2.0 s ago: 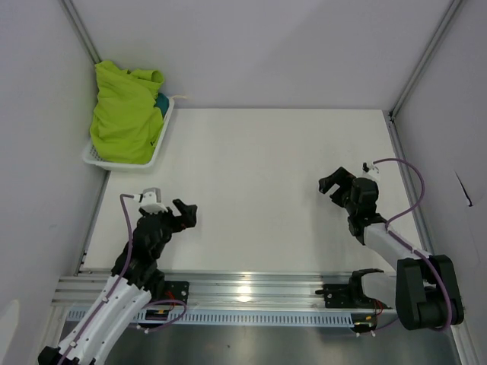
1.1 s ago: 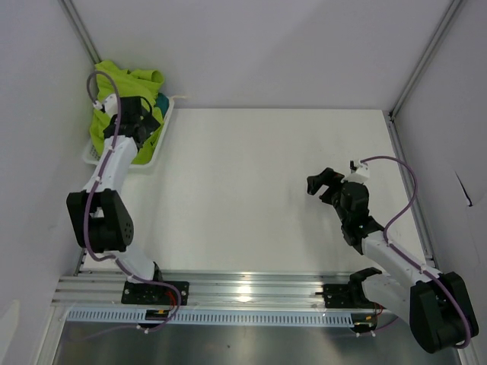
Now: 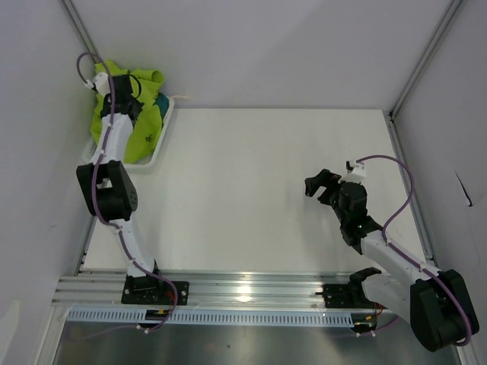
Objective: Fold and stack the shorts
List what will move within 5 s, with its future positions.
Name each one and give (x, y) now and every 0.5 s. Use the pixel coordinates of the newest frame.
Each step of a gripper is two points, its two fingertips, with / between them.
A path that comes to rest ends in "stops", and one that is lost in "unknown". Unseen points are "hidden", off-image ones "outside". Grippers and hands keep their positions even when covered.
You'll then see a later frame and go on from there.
lime green shorts: (126, 113) (141, 123) (146, 125) (146, 124) (146, 124) (146, 123) (148, 123) (148, 123) (147, 123) (154, 117) (182, 125)
robot's left gripper: (134, 109)/(134, 109) (155, 47)/(155, 47) (152, 72)/(174, 57) (167, 119)/(188, 105) (159, 118)/(178, 103) (156, 123)/(165, 116) (155, 128)/(155, 128) (137, 121)/(155, 105) (144, 134)/(161, 121) (152, 123)/(152, 123) (162, 47)/(162, 47)

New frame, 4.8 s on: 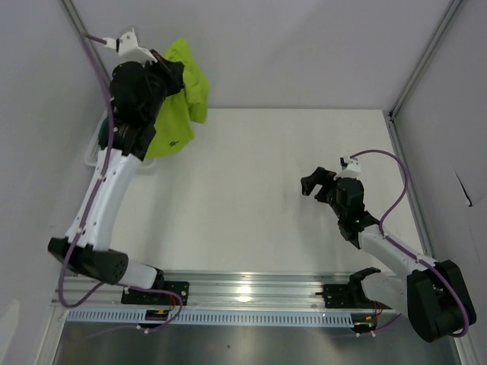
lime green shorts: (169, 103) (213, 176) (221, 214) (221, 219) (221, 219) (218, 222) (214, 226) (211, 229) (210, 229) (212, 233) (212, 228)
robot's left gripper: (178, 63)/(178, 63) (187, 80)/(188, 80) (206, 152)/(227, 142) (210, 182)/(232, 179) (218, 217)/(244, 219) (224, 223)/(224, 223) (212, 200)/(212, 200) (193, 206)/(193, 206) (181, 205)/(181, 205) (177, 186)/(177, 186) (174, 175)/(174, 175)
robot's right gripper: (303, 179)/(324, 184) (304, 177)/(325, 182) (296, 177)/(317, 180) (271, 186)/(286, 188) (255, 190)/(270, 190) (281, 191)/(281, 191) (265, 186)/(279, 186) (241, 194)/(259, 191) (253, 195)/(253, 195) (240, 218)/(243, 214) (248, 202)/(262, 189)

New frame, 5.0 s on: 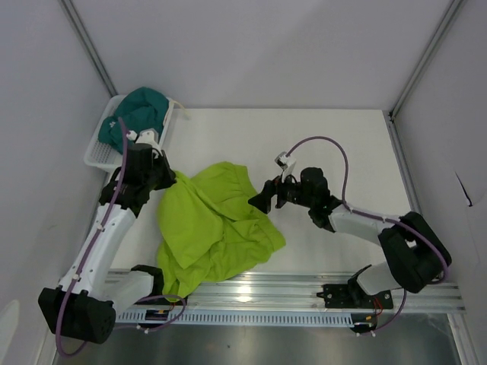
lime green shorts: (212, 227) (212, 228) (212, 228) (211, 230) (215, 225) (226, 193) (230, 190) (230, 158) (229, 109) (228, 119) (238, 144)
robot's left gripper: (174, 175)/(174, 175) (169, 186)/(169, 186) (169, 190)/(169, 190) (169, 190)/(169, 190) (169, 180)/(169, 180) (176, 130)/(176, 130) (181, 126)/(181, 126) (178, 92)/(178, 92) (172, 37)/(172, 37) (96, 110)/(96, 110) (170, 103)/(170, 103)
robot's right gripper: (248, 201)/(262, 190) (249, 200)/(262, 197) (248, 196)/(259, 197) (248, 200)/(249, 200) (264, 177)/(264, 177) (288, 161)/(288, 161) (299, 164)/(299, 164) (301, 119)/(301, 119) (308, 54)/(308, 54) (356, 136)/(356, 136) (312, 144)/(312, 144)

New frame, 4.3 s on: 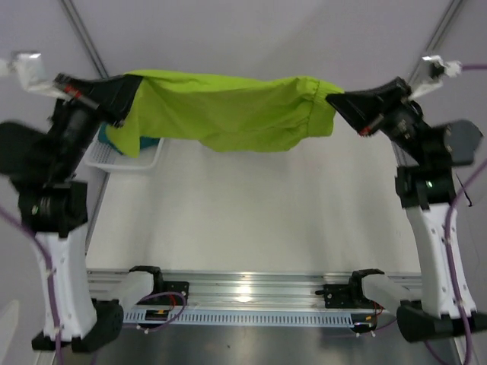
lime green shorts: (224, 111) (235, 136) (245, 162) (255, 182) (257, 178) (257, 178) (257, 178) (258, 179) (266, 181) (276, 184) (277, 187)
robot's left gripper: (138, 71)/(138, 71) (121, 92)/(121, 92) (208, 141)/(208, 141) (194, 109)/(218, 101) (218, 179)/(244, 182) (229, 218)/(252, 230) (240, 235)/(260, 251) (244, 236)/(262, 249) (260, 241)/(260, 241) (269, 223)/(269, 223) (248, 220)/(250, 221)
robot's right gripper: (329, 93)/(329, 93) (337, 131)/(337, 131) (305, 155)/(305, 155) (308, 125)/(323, 137) (330, 174)/(345, 189) (329, 189)/(339, 204) (326, 182)/(334, 192) (328, 185)/(328, 185) (343, 190)/(343, 190) (348, 159)/(348, 159) (319, 161)/(332, 169)

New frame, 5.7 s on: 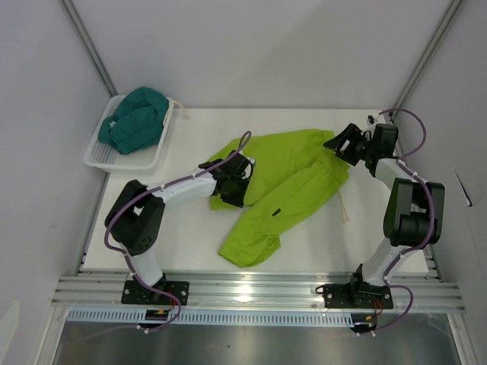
lime green shorts: (275, 188) (275, 188) (271, 191) (266, 195) (271, 191) (276, 187) (279, 186) (279, 186) (278, 186) (277, 185) (270, 180)
robot's left gripper: (239, 205)/(242, 206) (226, 219)/(240, 221) (221, 233)/(235, 234) (215, 237)/(229, 239) (212, 236)/(227, 236) (207, 226)/(224, 226) (202, 233)/(218, 231) (201, 232)/(215, 228) (206, 229)/(216, 226) (210, 222)/(210, 222) (195, 202)/(195, 202)
robot's right gripper: (325, 145)/(336, 154) (323, 148)/(332, 155) (323, 160)/(328, 164) (316, 174)/(320, 176) (323, 171)/(323, 171) (343, 177)/(343, 177) (344, 175)/(344, 175) (344, 174)/(344, 174) (344, 174)/(344, 174) (343, 174)/(343, 174) (335, 175)/(336, 180)

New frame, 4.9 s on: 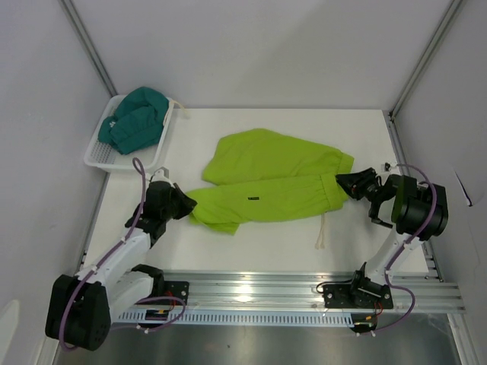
lime green shorts: (270, 180) (267, 179) (267, 179) (267, 179) (267, 179) (266, 179) (263, 178) (263, 177) (270, 170) (277, 149) (269, 158)
robot's left gripper: (195, 202)/(195, 202) (196, 200)/(196, 200) (194, 197)/(194, 197) (194, 196)/(194, 196) (193, 196)/(193, 196) (194, 196)/(194, 196) (191, 197)/(191, 197) (192, 195)/(192, 195) (195, 176)/(195, 176) (166, 128)/(166, 128) (141, 117)/(141, 117)
robot's right gripper: (337, 175)/(338, 179) (334, 178)/(335, 183) (334, 178)/(336, 183) (329, 182)/(332, 186) (333, 180)/(335, 185) (327, 184)/(329, 188) (319, 182)/(320, 184) (314, 183)/(314, 183) (334, 158)/(334, 158) (369, 115)/(369, 115) (396, 92)/(396, 92)

